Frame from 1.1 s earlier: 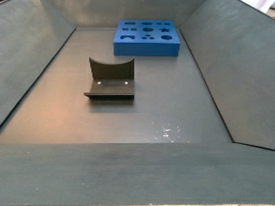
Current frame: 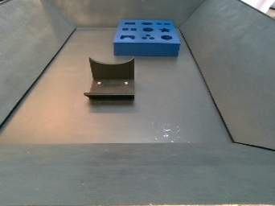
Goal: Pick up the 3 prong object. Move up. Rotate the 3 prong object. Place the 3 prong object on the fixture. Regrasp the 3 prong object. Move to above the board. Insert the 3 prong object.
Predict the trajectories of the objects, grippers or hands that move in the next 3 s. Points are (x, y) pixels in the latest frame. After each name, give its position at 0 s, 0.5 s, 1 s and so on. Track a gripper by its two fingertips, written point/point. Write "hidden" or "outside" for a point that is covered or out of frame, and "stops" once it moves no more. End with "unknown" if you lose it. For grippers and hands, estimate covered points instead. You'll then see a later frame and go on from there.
purple 3 prong object: hidden (139, 3) (143, 8) (148, 14) (150, 16) stops
gripper: outside outside outside (147, 1)/(156, 3) (151, 2)/(158, 5) (148, 2)/(155, 5) (149, 3)/(156, 6)

